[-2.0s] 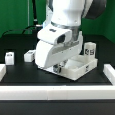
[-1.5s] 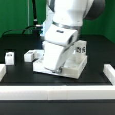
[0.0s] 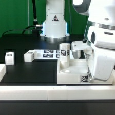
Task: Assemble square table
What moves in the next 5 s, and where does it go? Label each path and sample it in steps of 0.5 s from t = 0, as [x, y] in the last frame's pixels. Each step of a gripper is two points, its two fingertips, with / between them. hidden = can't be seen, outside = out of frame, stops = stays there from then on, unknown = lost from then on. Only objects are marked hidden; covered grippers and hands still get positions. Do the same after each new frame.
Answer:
gripper: [91, 80]/[90, 80] [93, 74]/[91, 67] [69, 65]/[70, 57] [61, 65]/[64, 57] [47, 64]/[60, 59] [41, 61]/[60, 59] [26, 60]/[47, 58] [20, 57]/[40, 56] [17, 57]/[36, 55] [14, 55]/[32, 54] [16, 55]/[33, 54]

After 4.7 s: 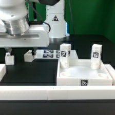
white table leg: [31, 56] [31, 56] [31, 56] [31, 56] [31, 56] [31, 56] [32, 54] [35, 50] [33, 51] [33, 50] [35, 50]
gripper: [14, 55]/[31, 55] [18, 55]/[35, 54] [20, 56]/[37, 55] [19, 56]/[35, 56] [22, 56]/[37, 56] [25, 56]/[34, 56] [29, 51]/[36, 51] [30, 50]/[37, 50] [30, 47]/[38, 46] [28, 48]/[36, 48] [27, 47]/[36, 47]

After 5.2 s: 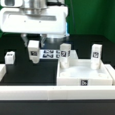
white table leg: [34, 51] [43, 52] [59, 50] [71, 48] [82, 51] [95, 54] [105, 57] [109, 59] [107, 61] [106, 63] [106, 64]
gripper: [32, 46]/[41, 47] [42, 47]/[51, 47] [64, 42]/[73, 42] [68, 42]/[78, 42] [77, 45]/[87, 44] [91, 48]/[101, 48] [107, 51]/outside [104, 53]/[114, 52] [102, 55]/[112, 55] [102, 58]/[111, 58] [101, 57]/[112, 58]

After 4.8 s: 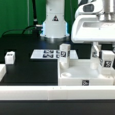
white square tabletop: [84, 72] [84, 72] [84, 72] [84, 72] [84, 72] [84, 72] [84, 72] [85, 73] [86, 74] stops
gripper: [102, 57]/[111, 58] [96, 53]/outside [97, 44]/outside [95, 48]/outside [99, 53]/outside [96, 55]/outside [102, 56]/[112, 56] [102, 55]/[112, 56] [103, 56]/[111, 57] [100, 55]/outside [95, 56]/outside

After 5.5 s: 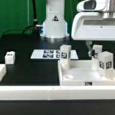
gripper: [95, 56]/outside [99, 56]/[113, 56] [101, 56]/[111, 56] [102, 56]/[112, 57] [105, 56]/[111, 57] [101, 55]/outside [97, 55]/outside [95, 56]/outside [98, 56]/outside [104, 56]/[113, 56] [102, 56]/[113, 57]

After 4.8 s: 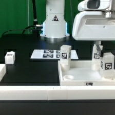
white table leg: [107, 66] [107, 66] [107, 67] [108, 67] [108, 67] [108, 67] [108, 67] [108, 67] stops
gripper: [103, 56]/[113, 57] [101, 56]/[111, 57] [102, 56]/[109, 57] [98, 55]/[114, 58] [95, 55]/outside [96, 58]/outside [104, 59]/outside [105, 59]/outside [104, 58]/[114, 60] [106, 58]/[112, 60] [101, 58]/outside

